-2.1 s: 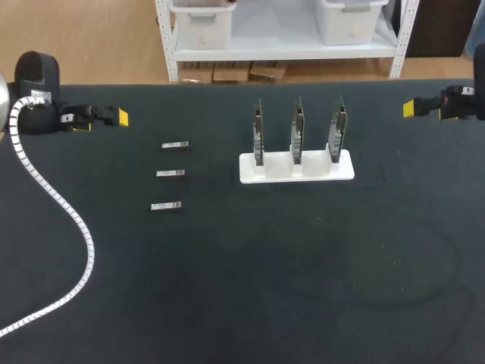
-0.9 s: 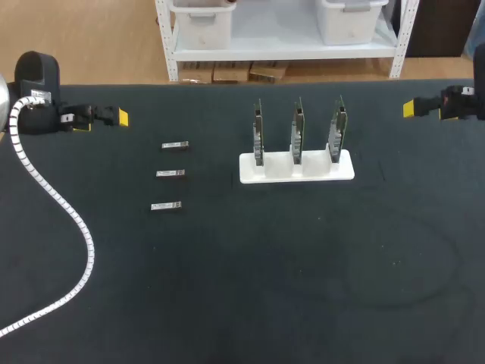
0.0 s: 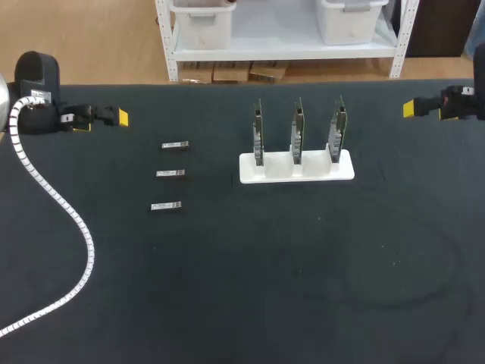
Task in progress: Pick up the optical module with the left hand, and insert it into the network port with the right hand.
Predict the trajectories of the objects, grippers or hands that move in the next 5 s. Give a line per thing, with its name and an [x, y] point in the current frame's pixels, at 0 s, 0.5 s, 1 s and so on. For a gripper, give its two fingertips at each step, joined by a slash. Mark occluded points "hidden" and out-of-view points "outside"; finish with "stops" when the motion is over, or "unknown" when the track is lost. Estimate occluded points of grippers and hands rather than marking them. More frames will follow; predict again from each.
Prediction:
robot's left gripper: [89, 126]/[124, 121] [96, 121]/[130, 130] [111, 142]/[136, 165] [109, 141]/[134, 162] [150, 146]/[163, 178] [147, 172]/[152, 203] [147, 175]/[154, 208] [149, 187]/[156, 219] [161, 186]/[162, 219] [155, 194]/[159, 225] [154, 191]/[157, 221]

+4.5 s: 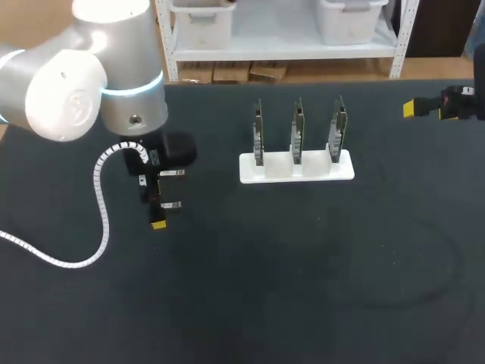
small silver optical module: [166, 206] [166, 206] [166, 206] [169, 200] [180, 177] [196, 140] [212, 109] [220, 99] [228, 89] [250, 80] [266, 85]
robot's left gripper: [155, 194]/[159, 225] [154, 191]/[157, 221] [155, 191]/[159, 220] [156, 205]/[157, 212] [166, 175]/[166, 179] [188, 134]/[188, 140] [202, 113]/[202, 120] [203, 112]/[202, 118] [217, 95]/[217, 102] [254, 79]/[254, 86] [257, 86]/[257, 93]

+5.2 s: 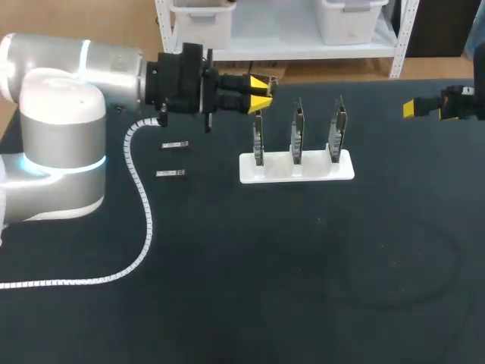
small silver optical module: [271, 89] [265, 90] [262, 90] [263, 90] [259, 91] [261, 86] [263, 84] [259, 82] [257, 81] [261, 89] [259, 89]
robot's left gripper: [269, 92]/[269, 98] [265, 94]/[265, 99] [258, 91]/[258, 97] [262, 95]/[263, 101] [257, 96]/[258, 102] [260, 92]/[260, 97] [263, 89]/[263, 95] [261, 88]/[261, 94] [255, 88]/[256, 93] [260, 96]/[260, 101] [257, 96]/[257, 101]

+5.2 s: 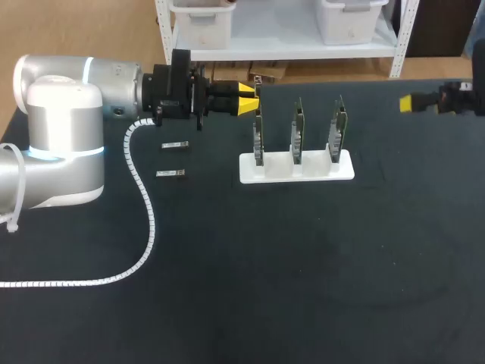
robot's right gripper: [405, 109]/[438, 111] [376, 97]/[405, 86] [342, 110]/[361, 80] [292, 102]/[302, 63] [277, 98]/[277, 61] [265, 96]/[257, 64] [254, 94]/[244, 64] [261, 91]/[253, 63] [259, 99]/[251, 70] [257, 98]/[252, 69] [256, 91]/[254, 76]

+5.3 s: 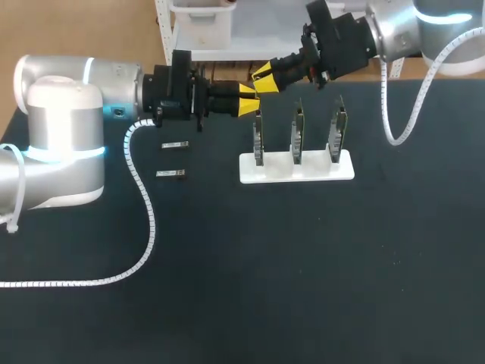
robot's left gripper: [257, 97]/[258, 102] [256, 89]/[257, 108] [256, 81]/[257, 117] [248, 75]/[248, 110] [228, 73]/[226, 106] [232, 75]/[230, 108] stops

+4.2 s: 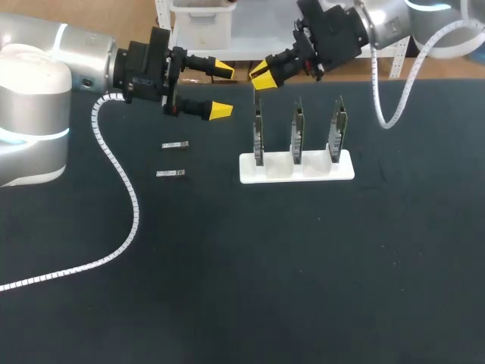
small silver optical module: [257, 89] [257, 91] [258, 94] stops
robot's right gripper: [254, 83]/[252, 79] [255, 94]/[254, 90] [253, 93]/[251, 88] [255, 93]/[254, 88] [254, 91]/[253, 87] [255, 92]/[254, 87] [254, 89]/[253, 85] [256, 92]/[255, 88] [254, 88]/[253, 84] [255, 92]/[255, 87] [256, 92]/[255, 87]

